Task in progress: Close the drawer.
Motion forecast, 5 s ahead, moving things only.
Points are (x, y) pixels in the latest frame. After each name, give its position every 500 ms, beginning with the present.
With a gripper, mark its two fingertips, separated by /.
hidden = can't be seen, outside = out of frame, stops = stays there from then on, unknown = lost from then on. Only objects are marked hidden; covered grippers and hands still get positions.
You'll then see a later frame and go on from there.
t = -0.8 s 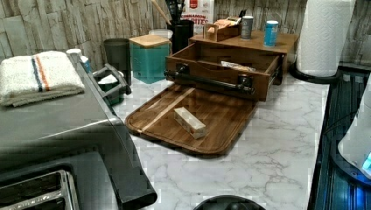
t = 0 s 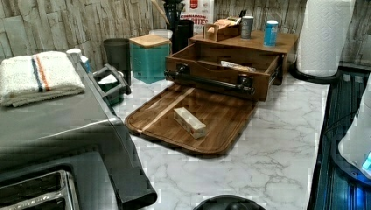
wooden drawer with black pipe handle: (223, 71) (223, 71) (223, 71) (223, 71) (223, 71) (223, 71) (223, 71) (225, 69) (229, 64) (234, 59) (237, 57)
black robot gripper: (172, 31)/(175, 31) (175, 49)/(179, 48) (179, 66)/(182, 65) (182, 79)/(186, 78) (186, 93)/(189, 92) (192, 106)/(195, 105) (196, 104)/(200, 103) (203, 97)/(206, 96) (209, 86)/(212, 85) (213, 78)/(216, 77) (217, 75)/(220, 74)

